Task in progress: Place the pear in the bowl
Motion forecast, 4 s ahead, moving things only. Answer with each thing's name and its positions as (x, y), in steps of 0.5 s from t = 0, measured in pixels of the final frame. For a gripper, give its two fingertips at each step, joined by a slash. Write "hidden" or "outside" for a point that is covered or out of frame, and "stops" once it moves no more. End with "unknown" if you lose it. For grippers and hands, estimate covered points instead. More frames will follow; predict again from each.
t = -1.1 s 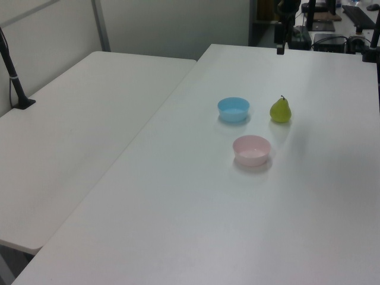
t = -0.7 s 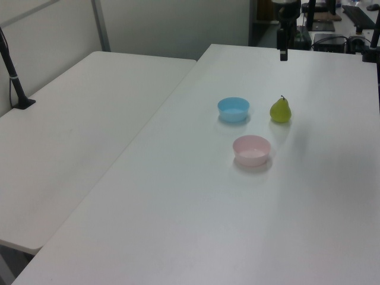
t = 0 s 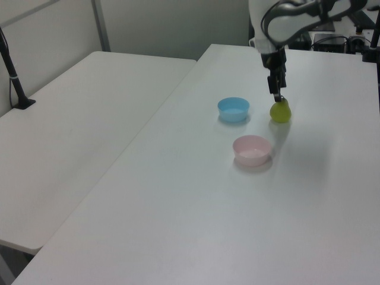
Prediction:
green pear: (280, 111) (280, 111) (279, 106) (278, 75) (268, 74) (253, 108) (248, 136) (246, 150) (246, 150)
black robot gripper: (278, 101)/(281, 87) (279, 117)/(281, 103) (279, 114)/(280, 103) (278, 83)/(279, 73) (268, 82)/(270, 71) (255, 118)/(256, 105) (248, 146)/(251, 132) (248, 148)/(250, 132) (249, 131)/(251, 114)

